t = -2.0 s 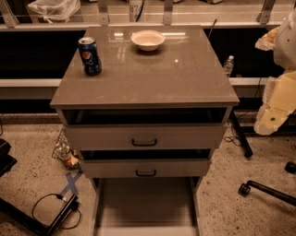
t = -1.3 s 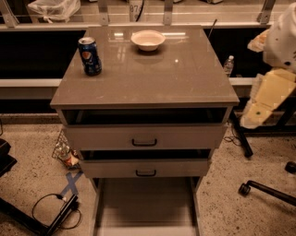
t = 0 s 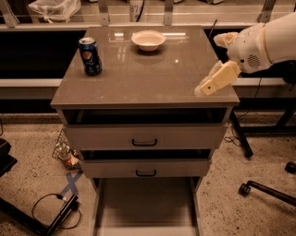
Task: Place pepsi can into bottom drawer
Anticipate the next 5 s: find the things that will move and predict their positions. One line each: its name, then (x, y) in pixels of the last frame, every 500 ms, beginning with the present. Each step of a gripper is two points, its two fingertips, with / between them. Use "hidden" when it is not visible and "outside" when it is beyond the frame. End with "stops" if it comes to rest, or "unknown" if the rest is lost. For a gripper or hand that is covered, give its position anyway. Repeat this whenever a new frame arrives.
blue pepsi can: (90, 56) (90, 56) (90, 56) (90, 56) (90, 56) (90, 56) (90, 56) (90, 56) (89, 56) (88, 55) (87, 49)
robot gripper: (198, 92)/(216, 40) (195, 89)/(216, 38) (177, 76)/(202, 32) (151, 61)/(176, 26) (129, 56)/(150, 27) (106, 53)/(128, 25) (82, 52)/(105, 30) (70, 52)/(98, 35) (71, 50)/(90, 38) (72, 46)/(84, 37) (70, 40)/(82, 31)

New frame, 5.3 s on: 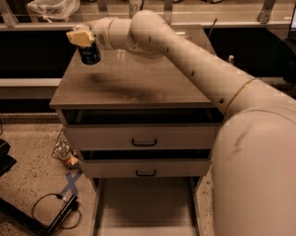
blue pepsi can: (86, 45) (87, 46) (82, 57) (91, 119) (113, 149) (134, 157) (136, 167) (143, 184) (146, 194) (146, 198) (144, 198)
robot gripper: (69, 35)/(81, 27) (66, 36)/(81, 23) (54, 46)/(74, 28) (66, 113)/(86, 93) (93, 144)/(111, 125) (116, 152)/(133, 135) (119, 163)/(135, 146) (130, 183)/(141, 165) (135, 195)/(143, 177) (136, 200)/(143, 183) (134, 201)/(141, 184)

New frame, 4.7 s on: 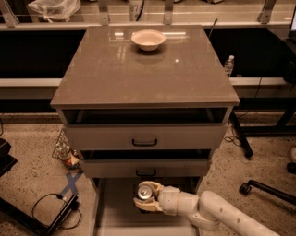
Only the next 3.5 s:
blue pepsi can: (145, 199) (143, 198) (141, 201) (138, 206) (134, 209) (133, 211) (132, 212) (131, 213)
robot gripper: (135, 201)/(142, 183) (134, 201)/(140, 184) (133, 204)/(138, 189) (130, 209)/(135, 194) (126, 213)/(131, 198) (125, 214)/(130, 199) (124, 215)/(129, 200) (122, 218)/(129, 197)

